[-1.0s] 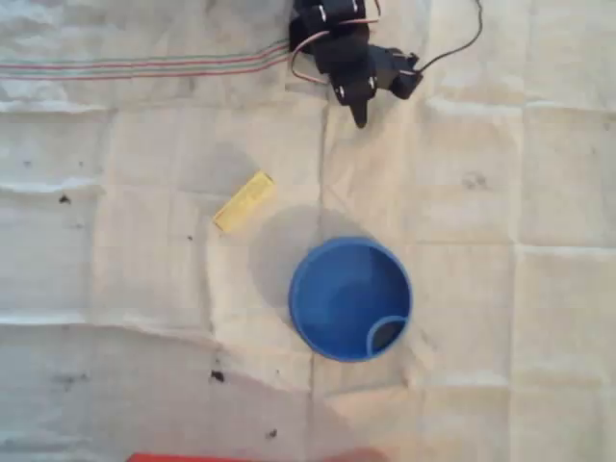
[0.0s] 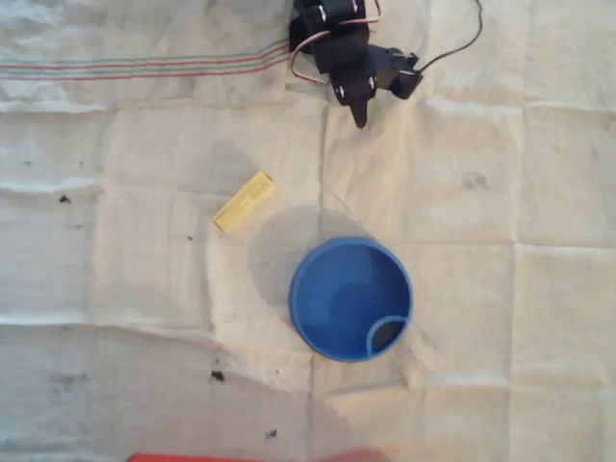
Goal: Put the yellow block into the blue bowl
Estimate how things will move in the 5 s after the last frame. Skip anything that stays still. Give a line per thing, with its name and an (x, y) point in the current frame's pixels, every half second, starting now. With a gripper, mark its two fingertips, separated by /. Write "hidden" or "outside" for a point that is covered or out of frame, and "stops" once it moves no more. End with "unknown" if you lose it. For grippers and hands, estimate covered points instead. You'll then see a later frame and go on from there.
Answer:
yellow block: (244, 202) (244, 202) (244, 202) (244, 202) (244, 202) (244, 202) (244, 202) (243, 202) (241, 200) (236, 194) (229, 194)
gripper: (359, 125)/(359, 125) (363, 128)/(363, 128) (360, 173)/(360, 173) (295, 198)/(295, 198) (242, 156)/(255, 169) (229, 175)/(265, 213) (231, 177)/(264, 212) (235, 176)/(267, 210) (232, 187)/(249, 205) (233, 186)/(241, 195) (227, 192)/(233, 198)

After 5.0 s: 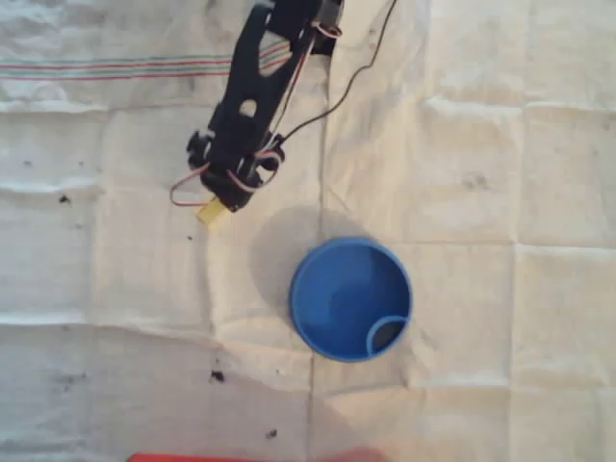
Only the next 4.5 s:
yellow block: (229, 194) (285, 234) (328, 268) (340, 282) (346, 288) stops
gripper: (227, 192)/(233, 198) (269, 217)/(276, 222) (334, 268)/(342, 272) (332, 272)/(347, 282) (326, 255)/(338, 264) (328, 196)/(328, 196) (332, 140)/(332, 140) (343, 119)/(343, 119) (340, 127)/(340, 127) (339, 126)/(339, 126)

